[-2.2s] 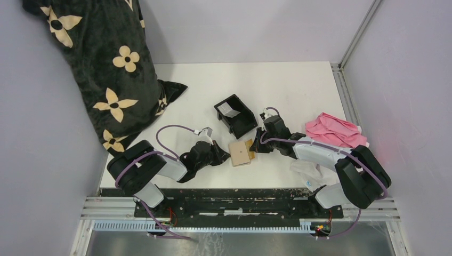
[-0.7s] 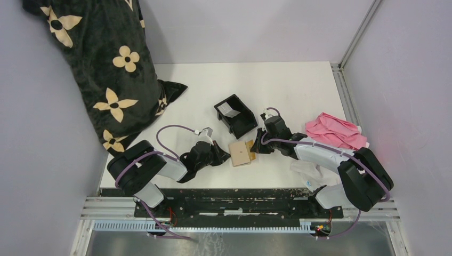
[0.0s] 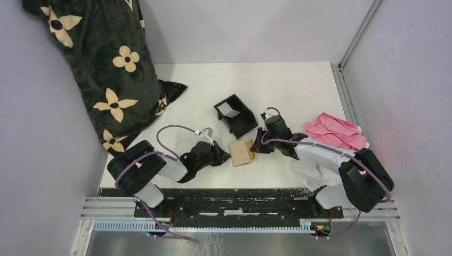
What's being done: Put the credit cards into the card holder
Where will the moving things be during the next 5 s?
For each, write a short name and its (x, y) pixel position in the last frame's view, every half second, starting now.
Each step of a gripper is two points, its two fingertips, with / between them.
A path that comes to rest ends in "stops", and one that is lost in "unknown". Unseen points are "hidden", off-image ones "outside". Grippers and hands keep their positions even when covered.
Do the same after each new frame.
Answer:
tan card holder with blue lining: (240, 153) (240, 153) (241, 153) (243, 152) (249, 151) (249, 151) (244, 152) (239, 154) stops
gold credit card: (251, 150) (251, 150) (249, 150) (249, 149) (248, 149) (247, 149) (244, 150) (241, 152) stops
robot's left gripper: (230, 155)/(230, 155) (230, 155)/(230, 155) (230, 156)/(230, 156) (233, 154)/(233, 154) (243, 153)/(243, 153) (245, 153)/(245, 153) (233, 157)/(233, 157) (221, 159)/(221, 159) (220, 150)/(221, 149) (232, 150)/(233, 150) (230, 159)/(230, 159)
robot's right gripper: (251, 150)/(251, 150) (251, 150)/(251, 150) (248, 151)/(248, 151) (247, 149)/(247, 149) (247, 149)/(247, 149) (247, 148)/(247, 148) (242, 151)/(242, 151) stops

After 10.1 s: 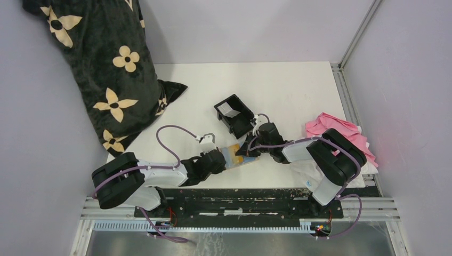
gold credit card: (237, 154) (237, 155) (237, 155) (237, 156) (237, 156) (236, 157) (234, 159) (232, 161) (229, 163) stops
robot's left gripper: (224, 164)/(224, 164) (224, 163)/(224, 163) (225, 164)/(225, 164) (225, 164)/(225, 164) (225, 164)/(225, 164) (225, 164)/(225, 164) (225, 164)/(225, 164) (225, 167)/(225, 167) (219, 171)/(220, 171) (212, 173)/(213, 173) (217, 170)/(218, 170)

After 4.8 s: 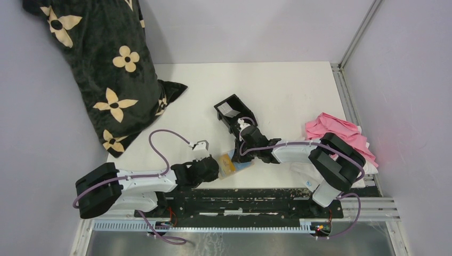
robot's left gripper: (216, 171)/(217, 171) (217, 170)/(219, 170) (212, 172)/(213, 172) (203, 172)/(206, 171) (204, 157)/(217, 155) (202, 137)/(214, 132) (210, 129)/(217, 125) (214, 128)/(220, 124) (221, 123)/(226, 120) (220, 123)/(225, 119) (219, 120)/(224, 116)
robot's right gripper: (232, 160)/(232, 160) (230, 161)/(231, 161) (227, 154)/(231, 153) (224, 146)/(231, 144) (223, 124)/(234, 118) (228, 103)/(239, 99) (225, 102)/(235, 98) (225, 105)/(234, 102) stops

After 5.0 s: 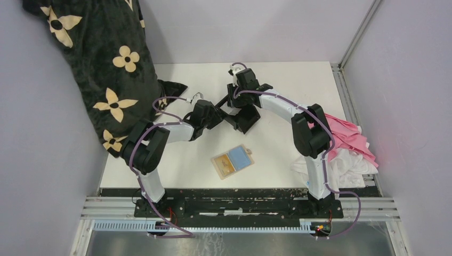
dark gray credit card: hidden hidden hidden hidden (256, 117) (261, 139) (240, 135) (244, 136) (249, 139) stops
robot's left gripper: (219, 120)/(224, 116) (220, 117)/(225, 114) (221, 114)/(226, 111) (220, 107)/(226, 104) (237, 112)/(243, 110) (241, 125)/(247, 123) (245, 135)/(250, 130) (248, 135)/(252, 127) (249, 136)/(251, 131) (250, 135)/(250, 135) (249, 133)/(249, 133)
robot's right gripper: (228, 105)/(232, 103) (230, 103)/(233, 102) (238, 101)/(238, 101) (246, 97)/(246, 97) (258, 112)/(258, 112) (263, 136)/(263, 136) (259, 137)/(259, 137) (250, 140)/(250, 140) (247, 140)/(247, 140) (245, 141)/(245, 141) (244, 144)/(251, 137)

